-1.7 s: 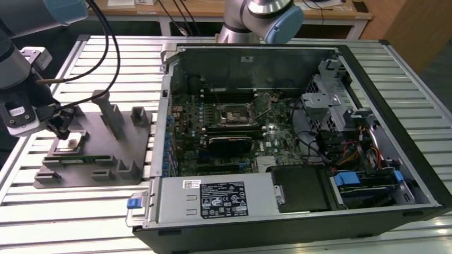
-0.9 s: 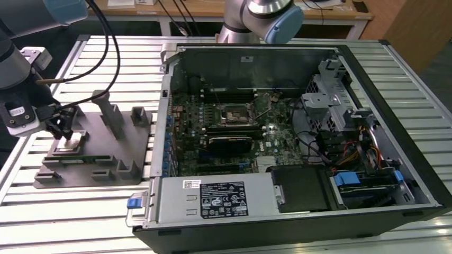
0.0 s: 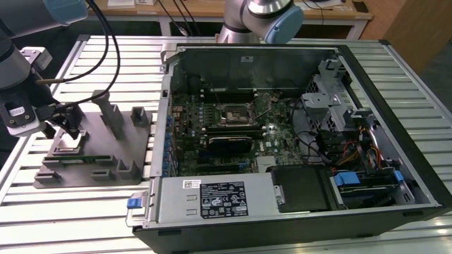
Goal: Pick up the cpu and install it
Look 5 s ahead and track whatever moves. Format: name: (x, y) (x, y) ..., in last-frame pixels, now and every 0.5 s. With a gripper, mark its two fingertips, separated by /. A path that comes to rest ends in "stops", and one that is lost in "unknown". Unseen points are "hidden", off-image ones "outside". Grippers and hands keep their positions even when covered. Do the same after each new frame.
gripper: (78, 139)/(59, 139) (79, 139)/(58, 138) (80, 139)/(59, 140) (80, 139)/(59, 140) (82, 139)/(57, 140) (84, 140)/(59, 141) (85, 141)/(61, 142) stops

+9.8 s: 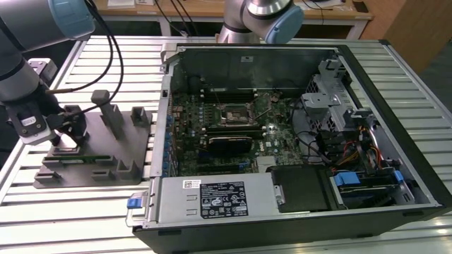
square silver CPU chip: (68, 143) (66, 140) (64, 138) (61, 135) (59, 133) (57, 130) (54, 127) (52, 124) (49, 121) (47, 118) (44, 115)
gripper: (83, 146)/(64, 146) (82, 144)/(62, 144) (80, 142)/(60, 142) (78, 140)/(58, 140) (76, 137)/(56, 137) (75, 135)/(54, 135) (72, 132)/(51, 132) (70, 129)/(49, 129) (68, 126)/(46, 127) (66, 124)/(44, 124) (64, 120)/(41, 121)

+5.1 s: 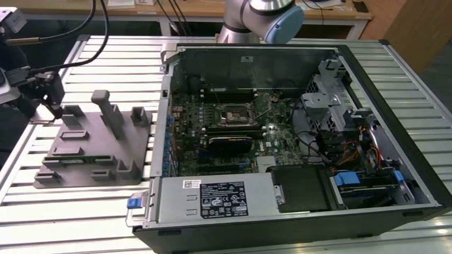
square silver CPU chip: (43, 114) (40, 110) (36, 106) (32, 102) (27, 96) (21, 90) (16, 83) (13, 80) (10, 76) stops
gripper: (63, 120)/(41, 120) (60, 116)/(37, 116) (57, 112)/(34, 112) (54, 108)/(30, 108) (50, 102)/(25, 103) (46, 97)/(20, 98) (40, 91)/(14, 91) (36, 85)/(9, 85) (33, 81)/(5, 81) stops

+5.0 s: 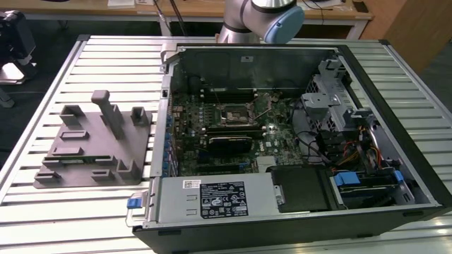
square silver CPU chip: (11, 74) (16, 74) (22, 74) (29, 74) (37, 73) (45, 73) (53, 73) (62, 73) (71, 73) (80, 73) (89, 73)
gripper: (35, 81)/(8, 81) (40, 81)/(13, 81) (46, 81)/(18, 81) (53, 81)/(25, 81) (60, 80)/(33, 81) (67, 80)/(40, 81) (75, 80)/(48, 81) (83, 80)/(56, 80) (91, 80)/(64, 80) (99, 80)/(72, 80) (107, 80)/(81, 80)

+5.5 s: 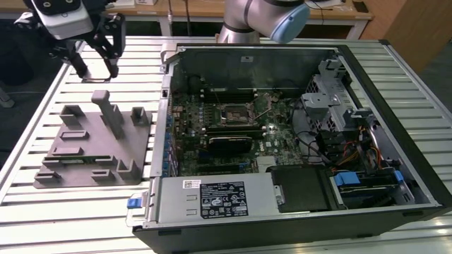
square silver CPU chip: (98, 73) (108, 72) (118, 72) (129, 72) (139, 72) (150, 72) (161, 72) (172, 71) (182, 71) (192, 71) (202, 71)
gripper: (116, 80)/(90, 80) (126, 80)/(100, 80) (136, 80)/(110, 80) (146, 80)/(120, 80) (156, 80)/(131, 80) (166, 79)/(141, 80) (176, 79)/(151, 80) (186, 79)/(161, 79) (196, 79)/(171, 79) (205, 79)/(180, 79) (215, 79)/(190, 79)

